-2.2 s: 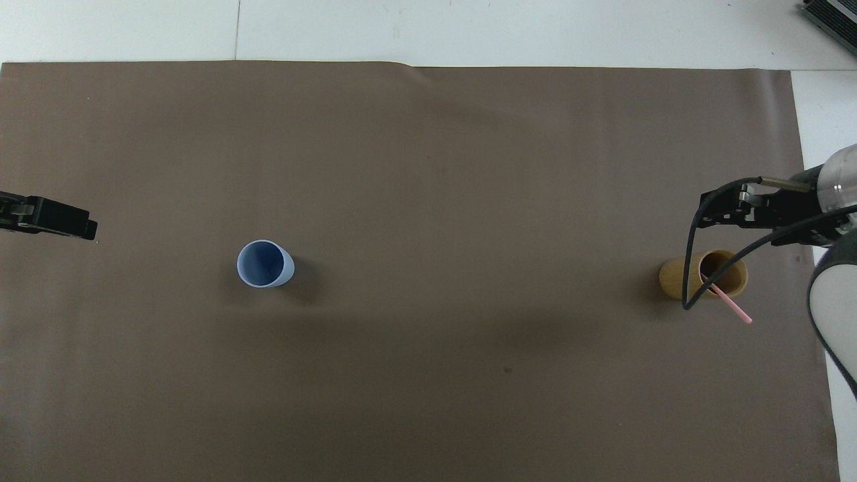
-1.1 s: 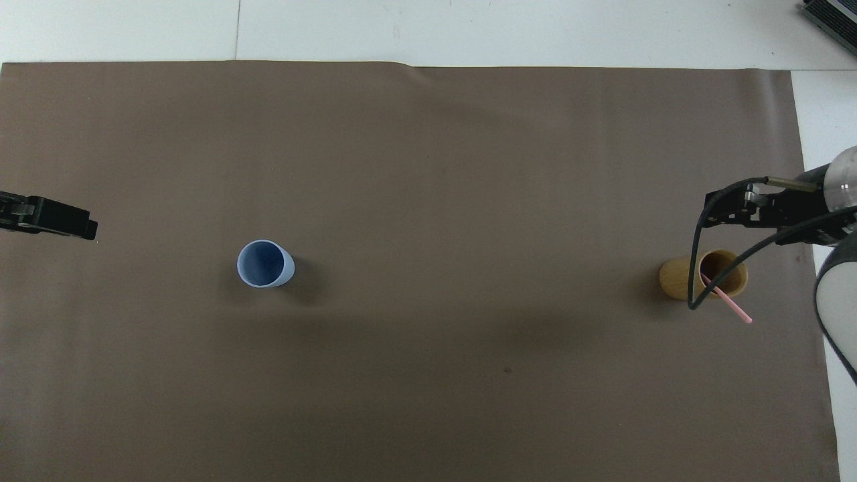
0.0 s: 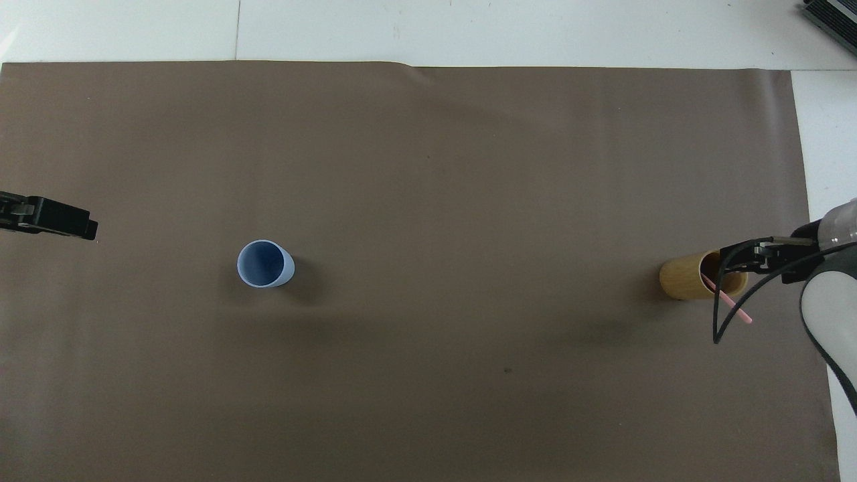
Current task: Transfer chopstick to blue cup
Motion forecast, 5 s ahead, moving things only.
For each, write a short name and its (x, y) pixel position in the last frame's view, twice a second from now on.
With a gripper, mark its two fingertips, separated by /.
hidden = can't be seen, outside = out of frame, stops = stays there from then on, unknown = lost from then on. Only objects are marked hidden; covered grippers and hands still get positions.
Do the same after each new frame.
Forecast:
blue cup: (265, 264) (265, 264) (265, 264) (265, 264) (265, 264) (265, 264) (269, 257) (323, 253) (422, 262) (457, 270) (456, 277)
pink chopstick: (723, 295) (723, 295) (723, 295) (725, 292) (734, 286) (751, 288) (762, 292) (755, 296) (705, 306) (649, 315) (643, 316)
robot's left gripper: (85, 228)/(9, 221) (85, 228)/(9, 221) (85, 228)/(9, 221) (114, 228)/(42, 224) (245, 246)/(188, 248) (260, 252)/(209, 253) (244, 254)/(237, 255) (285, 240)/(281, 240) (406, 267)/(402, 267) (432, 267)/(428, 267) (433, 277)/(429, 277)
robot's right gripper: (782, 277)/(721, 269) (771, 315)/(713, 307) (769, 317)/(714, 309) (744, 311)/(732, 309) (751, 295)/(746, 294) (781, 303)/(776, 302) (802, 315)/(795, 315) (788, 313)/(782, 313) (720, 322)/(714, 321) (664, 327)/(659, 323) (661, 328)/(656, 324)

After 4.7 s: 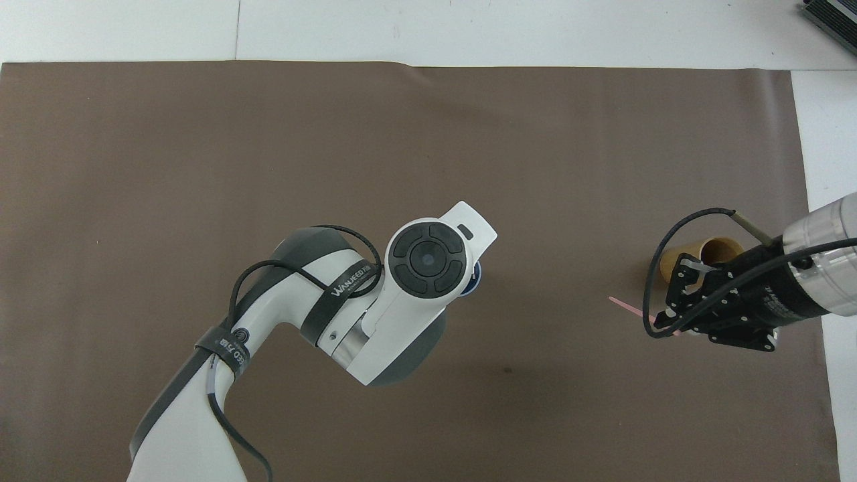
pink chopstick: (645, 316) (641, 316) (635, 316) (607, 313) (505, 294) (450, 314) (459, 303) (454, 308) stops
robot's left gripper: (432, 270)/(428, 270) (430, 279)/(427, 279) (443, 277)/(406, 277) (357, 234)/(296, 240) (199, 231)/(132, 231) (109, 229)/(34, 221) (76, 237)/outside (76, 249)/outside stops
robot's right gripper: (664, 327)/(659, 323) (661, 328)/(656, 324) (659, 328)/(654, 324) (637, 324)/(632, 320) (505, 309)/(502, 304) (447, 332)/(443, 328) (465, 315)/(458, 311) (492, 316)/(444, 291) (607, 240)/(542, 230) (742, 231)/(667, 222) (792, 217)/(719, 198)

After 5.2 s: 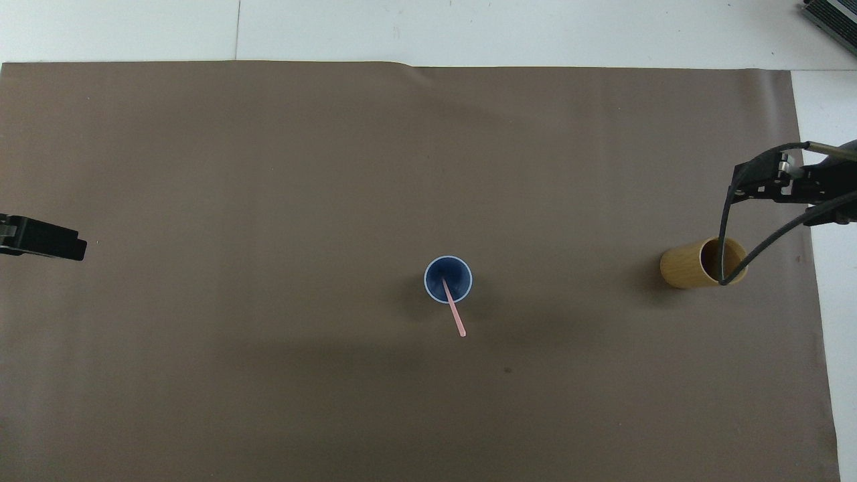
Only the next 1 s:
robot's right gripper: (806, 216)/(733, 195) (809, 230)/(733, 210) (806, 233)/(730, 214)

